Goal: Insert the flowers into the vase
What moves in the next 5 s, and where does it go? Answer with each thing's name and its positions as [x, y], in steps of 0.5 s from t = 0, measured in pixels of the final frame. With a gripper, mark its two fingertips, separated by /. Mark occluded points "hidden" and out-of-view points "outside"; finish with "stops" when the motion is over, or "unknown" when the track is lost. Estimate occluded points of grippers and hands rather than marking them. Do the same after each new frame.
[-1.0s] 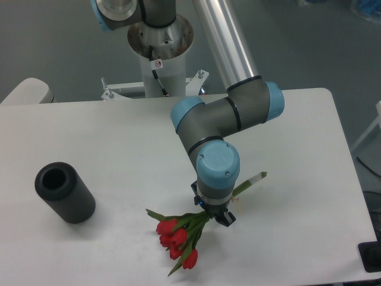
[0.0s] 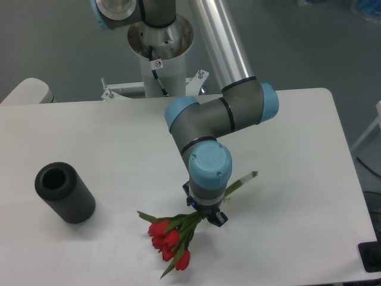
bouquet of red tulips: [184, 231] [146, 239] [103, 244] [63, 231] [26, 205] [11, 176] [6, 158] [12, 156] [19, 157] [26, 161] [33, 168]
gripper: [203, 213]/[202, 212] [166, 219]/[165, 219] [125, 227]/[124, 226] [79, 226]/[79, 226] [36, 208]/[35, 206] [12, 184]/[10, 181] outside [12, 169]/[10, 165] [22, 170]/[21, 165] [30, 176]/[28, 167] [35, 184]/[32, 162]

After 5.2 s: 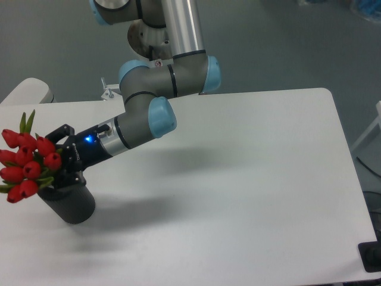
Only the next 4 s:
bouquet of red tulips: [36, 170] [44, 176] stops
gripper: [39, 186]/[34, 158] [53, 189]/[43, 154] [78, 194]/[63, 159] [123, 202]/[102, 171] [172, 226]/[147, 197] [223, 234]/[196, 211] [220, 235]/[195, 210] [221, 228]/[199, 202] [235, 227]/[216, 199]

